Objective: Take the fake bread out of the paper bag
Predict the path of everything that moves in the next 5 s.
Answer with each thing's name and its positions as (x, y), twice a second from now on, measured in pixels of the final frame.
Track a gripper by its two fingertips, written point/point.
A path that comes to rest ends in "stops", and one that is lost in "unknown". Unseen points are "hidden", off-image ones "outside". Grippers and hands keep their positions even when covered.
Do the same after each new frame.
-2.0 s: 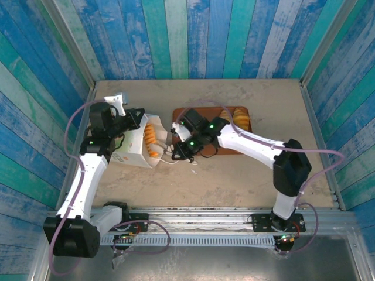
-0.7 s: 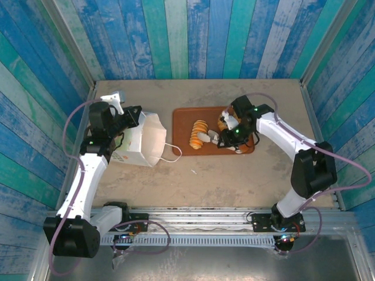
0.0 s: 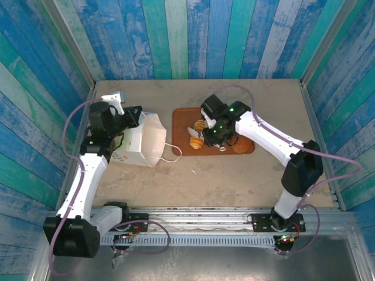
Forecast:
ridged long bread roll: (198, 135) (198, 135) (199, 136) (201, 137) (201, 137) (203, 131) (207, 125) (209, 123) stops
white-tipped tongs: (206, 139) (207, 140) (210, 142) (209, 141) (209, 141) (211, 135) (214, 129) (215, 128) (215, 128) (217, 125) (223, 117)
robot's right gripper: (207, 143)/(217, 139) (206, 144)/(215, 141) (212, 147)/(219, 143) (209, 145)/(218, 141) (209, 146)/(218, 143) (212, 138)/(219, 135) (213, 133)/(221, 130) (215, 131)/(224, 128) (215, 132)/(223, 129) (214, 131)/(223, 128) (222, 123)/(231, 119)

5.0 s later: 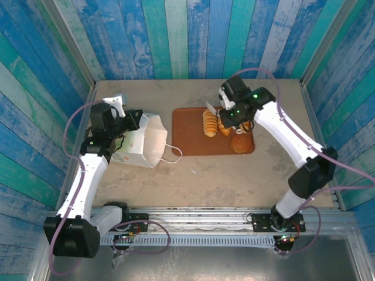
paper bag: (131, 140) (129, 139) (125, 140) (125, 141) (124, 142) (123, 142) stops
white-tipped tongs: (223, 117) (218, 120) (191, 146) (174, 163) (166, 160) (158, 157) (151, 154) (146, 151) (142, 149) stops
robot's left gripper: (142, 112)/(142, 112) (138, 113)/(138, 113) (131, 114)/(131, 114) (132, 114)/(132, 114) (130, 117)/(130, 117) (127, 118)/(127, 118) (133, 114)/(133, 114) (140, 114)/(140, 114) stops
robot's right gripper: (222, 122)/(231, 119) (218, 127)/(226, 124) (194, 156)/(198, 150) (177, 171)/(181, 164) (162, 173)/(166, 166) (156, 168)/(162, 161) (155, 159)/(163, 154) (148, 156)/(156, 153) (144, 152)/(152, 149) (142, 153)/(149, 151) (143, 153)/(149, 151)

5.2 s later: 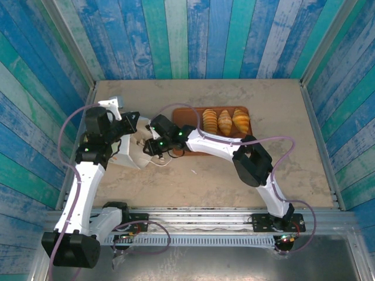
reddish triangular pastry: hidden hidden hidden hidden hidden (132, 143) (131, 147) (130, 152) stops
white-tipped tongs: (144, 147) (143, 147) (142, 147) (141, 147) (148, 145) (154, 145) (157, 148) (160, 152) (162, 154) (161, 155) (159, 156)
robot's right gripper: (144, 151)/(151, 149) (141, 149)/(148, 147) (138, 151)/(144, 150) (140, 151)/(144, 151) (143, 153)/(147, 152) (156, 151)/(160, 148) (155, 166)/(158, 161) (160, 164)/(165, 157) (165, 164)/(169, 155) (168, 162)/(170, 151) (164, 160)/(166, 150)

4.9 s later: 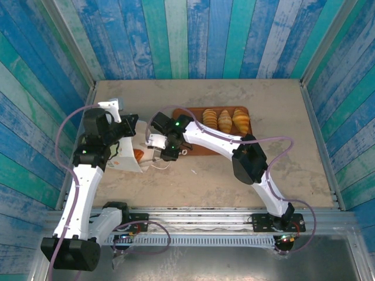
reddish triangular pastry: (132, 154) (130, 155) (139, 150) (151, 147) (171, 138) (189, 135) (192, 142) (191, 143) (189, 143) (185, 143) (185, 143)
white-tipped tongs: (161, 156) (156, 157) (168, 152) (184, 152) (203, 151) (215, 152) (213, 158) (209, 157) (206, 152) stops
robot's right gripper: (166, 161)/(168, 150) (161, 161)/(162, 154) (174, 156)/(175, 149) (191, 158)/(193, 152) (207, 158)/(210, 152) (217, 159)/(222, 154) (213, 166)/(220, 161) (212, 161)/(221, 156) (208, 159)/(215, 153) (205, 159)/(211, 154) (207, 159)/(212, 152)

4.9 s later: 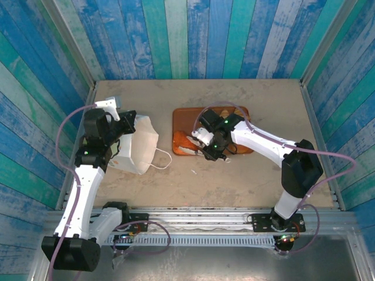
paper bag: (123, 144) (123, 144) (123, 144) (122, 144) (121, 144) (120, 147) (119, 150) (118, 152) (118, 152) (120, 149) (124, 143)
golden twisted bread: hidden hidden hidden hidden hidden hidden (115, 158) hidden hidden hidden (135, 146)
white-tipped tongs: (203, 151) (204, 149) (204, 146) (201, 143) (190, 145) (176, 156) (159, 172) (149, 176) (142, 171) (146, 165) (156, 156)
robot's left gripper: (135, 112)/(135, 112) (135, 112)/(135, 112) (135, 112)/(135, 112) (134, 113)/(134, 113) (131, 113)/(131, 113) (138, 118)/(138, 118) (133, 126)/(133, 126) (126, 126)/(126, 126) (131, 123)/(131, 123) stops
robot's right gripper: (207, 159)/(212, 152) (207, 156)/(212, 149) (207, 153)/(212, 146) (205, 149)/(211, 142) (194, 150)/(198, 145) (178, 166)/(181, 161) (158, 178)/(162, 171) (155, 176)/(159, 167) (141, 174)/(146, 165) (139, 173)/(144, 165) (155, 166)/(159, 160)

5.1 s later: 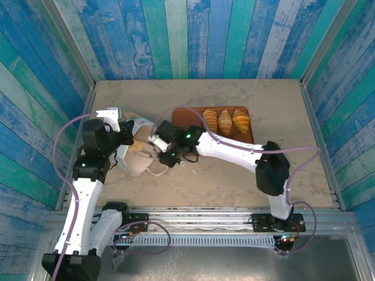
golden twisted bread: (135, 146) (140, 152) (141, 154) (142, 156) (140, 154) (136, 151) (134, 158) (138, 160) (144, 158) (151, 157) (170, 151)
white-tipped tongs: (158, 155) (166, 160) (165, 160) (164, 158) (163, 159) (161, 160) (159, 164) (162, 160) (170, 161) (179, 162) (198, 159)
robot's left gripper: (133, 122)/(133, 122) (135, 119)/(135, 119) (137, 119)/(137, 119) (137, 120)/(137, 120) (137, 119)/(137, 119) (137, 119)/(137, 119) (137, 119)/(137, 119) (137, 119)/(137, 119) (137, 119)/(137, 119) (136, 118)/(136, 118) (136, 113)/(136, 113)
robot's right gripper: (161, 162)/(165, 157) (168, 167)/(174, 161) (167, 164)/(173, 156) (166, 166)/(172, 161) (164, 167)/(168, 161) (164, 166)/(168, 157) (163, 166)/(167, 158) (161, 168)/(166, 161) (159, 172)/(164, 165) (166, 167)/(170, 160) (207, 160)/(210, 152)

